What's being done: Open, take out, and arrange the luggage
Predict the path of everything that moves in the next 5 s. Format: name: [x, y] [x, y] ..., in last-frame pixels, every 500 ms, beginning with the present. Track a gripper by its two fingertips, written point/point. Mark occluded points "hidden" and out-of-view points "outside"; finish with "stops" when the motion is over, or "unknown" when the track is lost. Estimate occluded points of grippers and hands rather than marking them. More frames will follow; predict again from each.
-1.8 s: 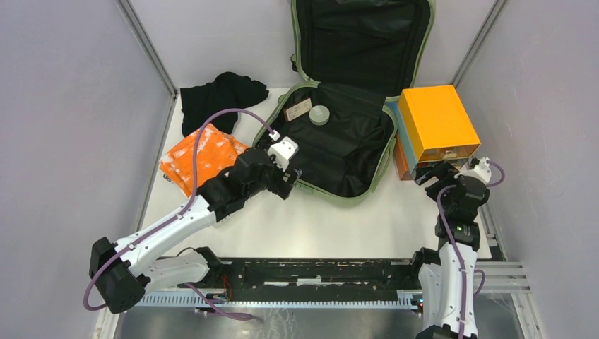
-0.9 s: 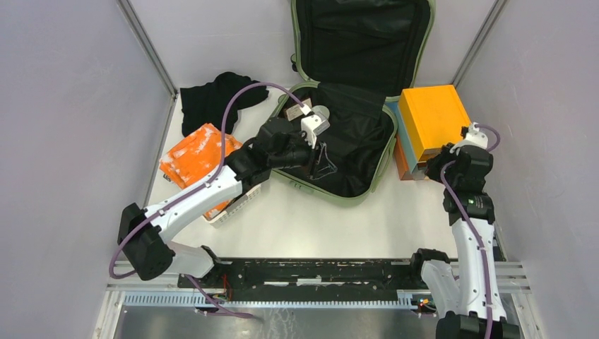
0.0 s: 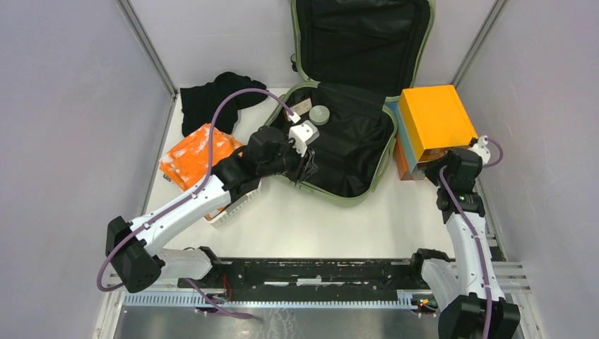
small clear drawer: [426, 164] [426, 164] [426, 164] [426, 164] [426, 164] [427, 166] [427, 167] [428, 171] [429, 176] stops
robot's left gripper: [311, 161]/[318, 168] [311, 161]/[317, 168] [311, 161]/[317, 168] [311, 161]/[317, 168] [310, 161]/[317, 168] [310, 160]/[317, 168] [310, 160]/[317, 168] [309, 159]/[316, 166] [308, 160]/[315, 168] [307, 158]/[319, 169] [296, 141]/[311, 144]
robot's right gripper: [429, 163]/[429, 163] [428, 161]/[431, 164] [428, 158]/[434, 166] [433, 165]/[435, 167] [435, 169]/[438, 172] [430, 171]/[433, 175] [431, 171]/[433, 173] [433, 177]/[434, 178] [435, 183]/[437, 186] [443, 159]/[454, 170] [392, 134]/[411, 130]

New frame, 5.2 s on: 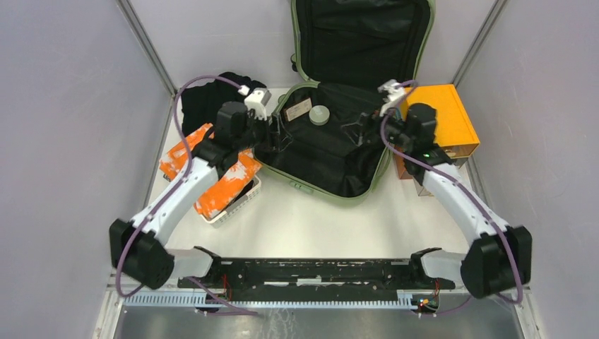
round pale green jar: [319, 115] [319, 115] [317, 114] [315, 114] [313, 113] [312, 113] [311, 113] [310, 113] [314, 118] [326, 132] [351, 142]
robot's left gripper: [277, 135]/[293, 138] [253, 147]/[271, 151] [249, 151]/[267, 156] stops
robot's right gripper: [344, 126]/[360, 116] [318, 115]/[338, 112] [319, 123]/[336, 129] [316, 116]/[328, 124] [316, 115]/[321, 120] [316, 112]/[324, 120] [315, 108]/[325, 118] [315, 110]/[320, 115] [321, 116]/[325, 119] [332, 128]/[338, 130] [352, 132]/[358, 133]

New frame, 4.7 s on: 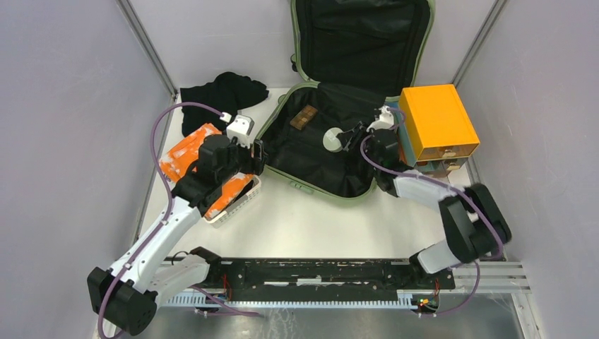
round pale green jar: [333, 140] [367, 145] [410, 168] [433, 178] [435, 176] [435, 174] [432, 174] stops
robot's left gripper: [249, 149]/[267, 155] [253, 149]/[270, 156] [256, 150]/[273, 158] [261, 152]/[277, 160] stops
robot's right gripper: [340, 135]/[346, 136] [374, 140]/[381, 140] [421, 161]/[430, 164] [442, 179]/[451, 183] [437, 173]/[446, 176] [443, 171]/[451, 176] [438, 171]/[445, 177] [429, 169]/[441, 178] [443, 168]/[456, 178] [451, 179]/[453, 180] [443, 193]/[443, 193]

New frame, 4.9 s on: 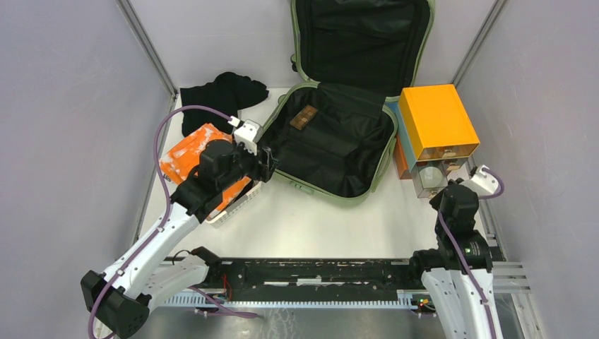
small clear drawer: [430, 179] [430, 179] [428, 175] [425, 168] [420, 161] stops
robot's right gripper: [445, 189]/[445, 189] [433, 209]/[433, 209] [436, 196]/[436, 196] [430, 185]/[430, 185] [420, 177]/[422, 178] [414, 171]/[418, 174] [414, 167]/[419, 169] [411, 163]/[424, 167] [406, 158]/[423, 161] [410, 129]/[431, 129] [466, 108]/[484, 119]

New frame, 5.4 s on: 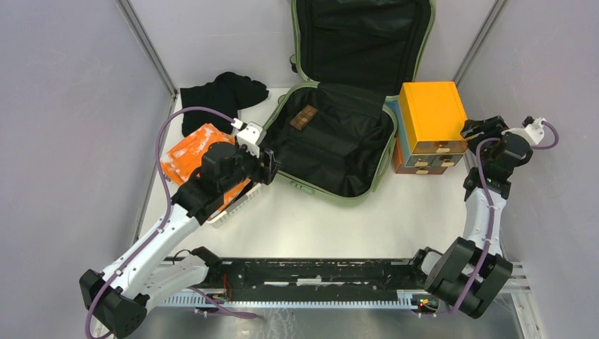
robot's right gripper: [469, 121]/[481, 134] [478, 131]/[480, 136] [477, 132]/[480, 139] [478, 161]/[479, 165] [462, 158]/[463, 160] [458, 152]/[459, 153] [463, 154]/[466, 157] [441, 184]/[441, 184] [441, 166]/[442, 166] [442, 167]/[443, 170] [429, 170]/[432, 176]

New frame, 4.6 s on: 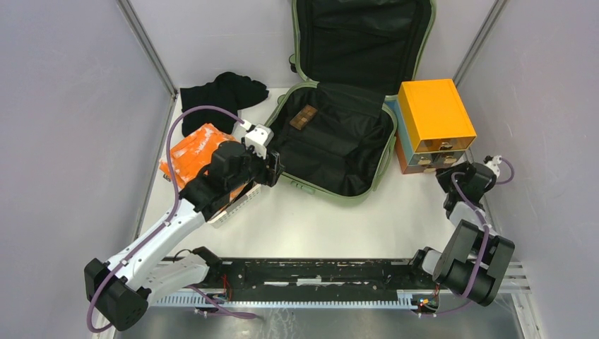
wide clear drawer: [429, 167] [429, 167] [429, 167] [429, 167] [429, 167] [430, 169] [433, 176] stops
robot's left gripper: [268, 158]/[284, 167] [268, 158]/[284, 167] [268, 158]/[284, 167] [269, 159]/[285, 168] [268, 160]/[285, 168] [268, 160]/[285, 168] [269, 160]/[285, 168] [269, 159]/[285, 168] [268, 159]/[285, 168] [274, 155]/[292, 162] [284, 152]/[305, 155]
robot's right gripper: [439, 170]/[441, 172] [429, 168]/[433, 174] [427, 169]/[430, 175] [429, 164]/[432, 173] [432, 166]/[433, 172] [435, 170]/[436, 173] [440, 186]/[441, 188] [443, 193]/[447, 201] [436, 181]/[445, 195] [422, 176]/[431, 186] [399, 171]/[409, 175]

